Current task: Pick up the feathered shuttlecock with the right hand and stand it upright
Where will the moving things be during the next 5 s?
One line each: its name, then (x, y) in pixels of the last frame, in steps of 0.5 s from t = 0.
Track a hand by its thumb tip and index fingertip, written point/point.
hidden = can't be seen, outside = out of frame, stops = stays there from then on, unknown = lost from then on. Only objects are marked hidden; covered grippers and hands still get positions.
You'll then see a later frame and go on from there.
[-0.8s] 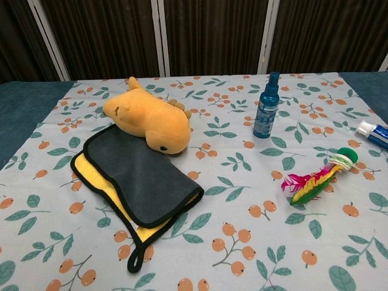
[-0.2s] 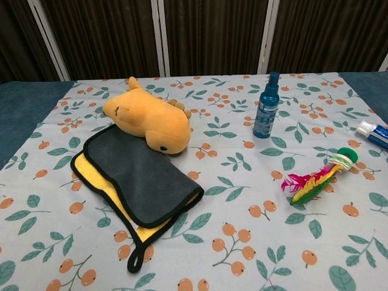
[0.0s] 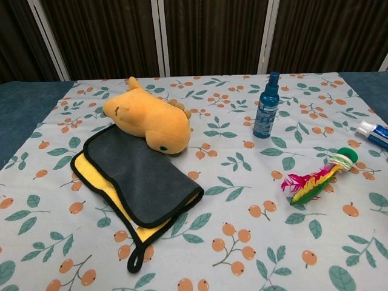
colorful feathered shuttlecock: (320, 176) (320, 176) (320, 176) (320, 176) (319, 176) (318, 177) (318, 178) (319, 179) (317, 171) (316, 148) (323, 129)
right robot hand: outside (322, 178)/(307, 148) (312, 183)/(300, 155) (299, 191)/(293, 169) (297, 194)/(295, 179) (297, 194)/(297, 184) (298, 195)/(297, 188) (300, 189)/(299, 186) (300, 174)/(299, 171) (312, 125)/(310, 120) (338, 87)/(335, 77)

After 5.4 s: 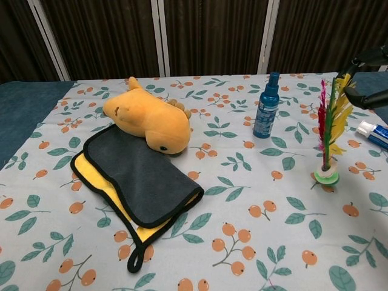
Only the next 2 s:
colorful feathered shuttlecock: (331, 130) (346, 132) (366, 137) (375, 142) (375, 142)
right robot hand: (346, 89)/(340, 79) (360, 92)/(354, 82) (383, 100)/(375, 87) outside outside

